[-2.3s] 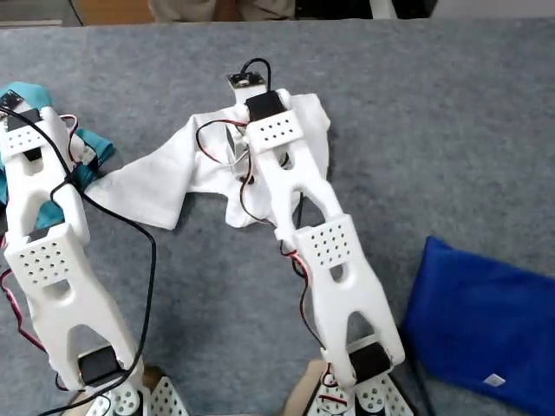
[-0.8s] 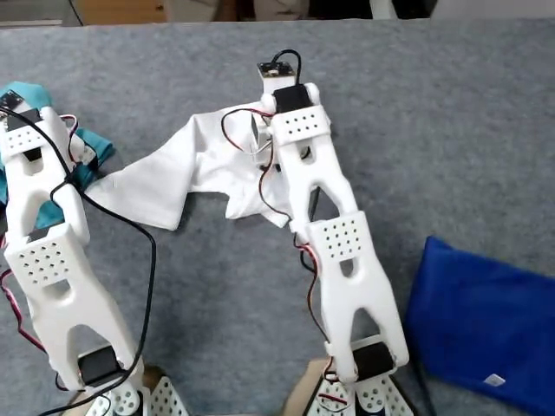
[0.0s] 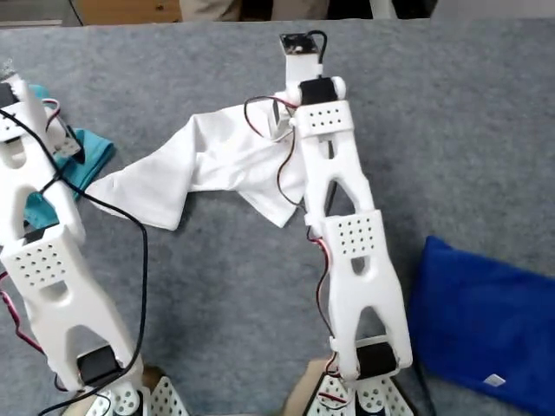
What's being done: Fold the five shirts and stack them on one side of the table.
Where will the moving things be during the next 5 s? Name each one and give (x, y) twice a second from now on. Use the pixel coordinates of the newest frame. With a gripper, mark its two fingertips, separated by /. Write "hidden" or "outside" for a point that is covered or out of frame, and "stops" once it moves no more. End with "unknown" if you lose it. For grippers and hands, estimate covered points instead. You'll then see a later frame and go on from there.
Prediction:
white printed T-shirt: (221, 159) (223, 158) (227, 158) stops
left gripper: (83, 165)/(54, 180) (101, 182)/(64, 193) (130, 191)/(94, 198) (139, 185)/(119, 186) (126, 162)/(92, 173) (123, 152)/(83, 168) (135, 160)/(99, 175) (138, 161)/(119, 170) (56, 160)/(44, 166) (96, 151)/(73, 166) (130, 154)/(102, 168)

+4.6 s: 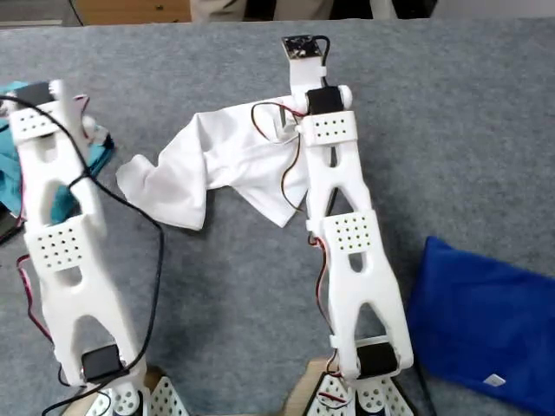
white printed T-shirt: (230, 159) (230, 159) (227, 158) (223, 157) (216, 148) (232, 146) (317, 180) (313, 185) (325, 182) (318, 178) (294, 173)
left gripper: (111, 149)/(85, 166) (134, 155)/(107, 169) (122, 151)/(103, 161) (109, 147)/(99, 153) (81, 115)/(74, 119) (62, 85)/(44, 69) (120, 120)/(76, 139) (163, 212)/(139, 206) (214, 231)/(194, 217) (202, 199)/(193, 195) (167, 153)/(151, 153)
right gripper: (312, 134)/(321, 133) (312, 134)/(321, 133) (312, 134)/(321, 133) (312, 134)/(321, 133) (312, 134)/(321, 133) (348, 72)/(357, 70) (406, 10)/(418, 9) (401, 36)/(412, 35) (458, 101)/(467, 103) (451, 118)/(459, 120) (449, 122)/(458, 124)

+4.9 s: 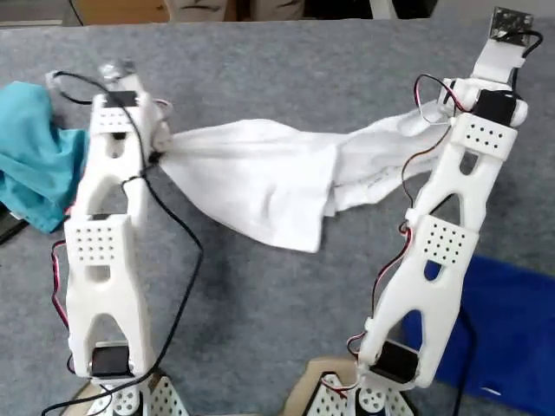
white printed T-shirt: (295, 173) (290, 172) (290, 172) (290, 172) (290, 172) (290, 168) (302, 153) (314, 110) (288, 157) (282, 221) (289, 221)
left gripper: (158, 156)/(149, 156) (201, 139)/(160, 142) (294, 230)/(262, 208) (308, 244)/(279, 226) (311, 251)/(292, 240) (301, 233)/(294, 229) (271, 131)/(264, 128) (187, 41)/(177, 40) (95, 91)/(84, 90) (78, 180)/(67, 176) (73, 156)/(61, 155)
right gripper: (449, 121)/(458, 124) (447, 122)/(456, 125) (447, 124)/(456, 127) (446, 126)/(455, 128) (445, 127)/(454, 129) (445, 127)/(454, 129) (438, 95)/(447, 97) (484, 18)/(497, 19) (467, 30)/(485, 29) (428, 98)/(441, 98) (452, 92)/(467, 90)

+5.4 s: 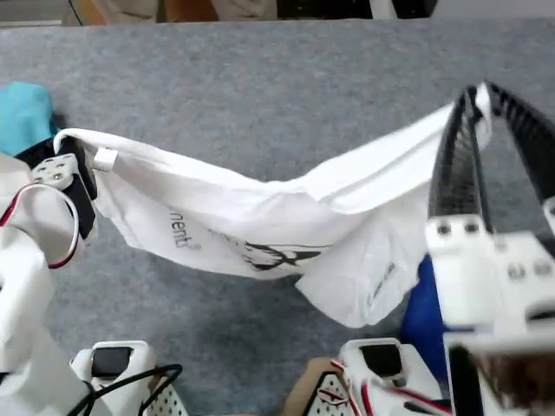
white printed T-shirt: (295, 221) (293, 214) (284, 203) (276, 168) (280, 142) (283, 151) (300, 209) (292, 206) (265, 159) (253, 152) (256, 172)
left gripper: (69, 138)/(57, 139) (22, 153)/(11, 150) (17, 154)/(5, 152) (53, 113)/(38, 112) (76, 98)/(62, 98) (58, 120)/(44, 119) (37, 164)/(21, 161) (71, 150)/(57, 147) (123, 94)/(113, 94) (106, 80)/(95, 81) (124, 101)/(114, 102)
right gripper: (471, 88)/(488, 83) (539, 74)/(543, 67) (529, 34)/(544, 33) (475, 8)/(493, 8) (429, 0)/(447, 0) (444, 0)/(478, 0) (503, 32)/(534, 30) (452, 31)/(470, 28) (345, 0)/(357, 0) (349, 11)/(361, 10) (349, 50)/(359, 48)

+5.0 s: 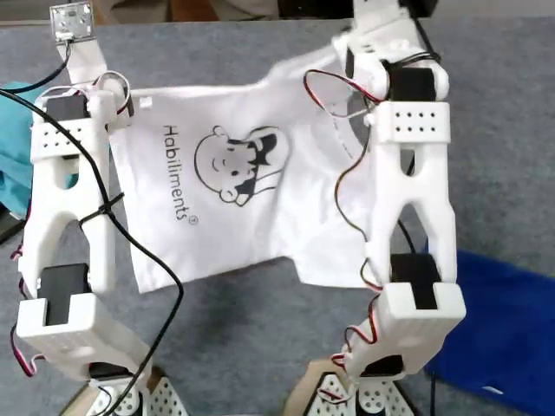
white printed T-shirt: (256, 172) (265, 198) (267, 206) (269, 212) stops
left gripper: (124, 101)/(114, 102) (152, 158)/(142, 159) (147, 205)/(139, 206) (147, 243)/(139, 243) (155, 257)/(145, 257) (161, 268)/(149, 268) (161, 262)/(143, 263) (148, 230)/(127, 236) (135, 199)/(111, 210) (144, 187)/(117, 202) (151, 199)/(125, 212)
right gripper: (349, 50)/(359, 48) (350, 102)/(359, 99) (364, 167)/(373, 164) (364, 246)/(373, 243) (367, 262)/(375, 258) (367, 274)/(379, 269) (361, 267)/(387, 259) (360, 244)/(389, 233) (358, 220)/(392, 207) (337, 175)/(369, 163) (340, 154)/(369, 146)

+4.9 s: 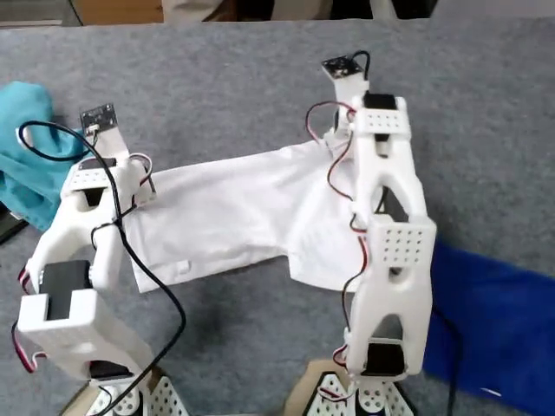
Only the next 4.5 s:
left gripper: (151, 201)/(124, 214) (154, 189)/(127, 203) (151, 185)/(127, 198) (154, 176)/(129, 185) (157, 177)/(132, 182) (158, 219)/(133, 222) (158, 260)/(135, 262) (158, 284)/(136, 285) stops
right gripper: (336, 159)/(366, 151) (353, 133)/(382, 127) (346, 154)/(375, 148) (354, 142)/(383, 136) (360, 137)/(390, 131) (362, 156)/(390, 153) (365, 176)/(391, 174) (358, 199)/(383, 197) (338, 227)/(364, 222) (318, 255)/(344, 247)

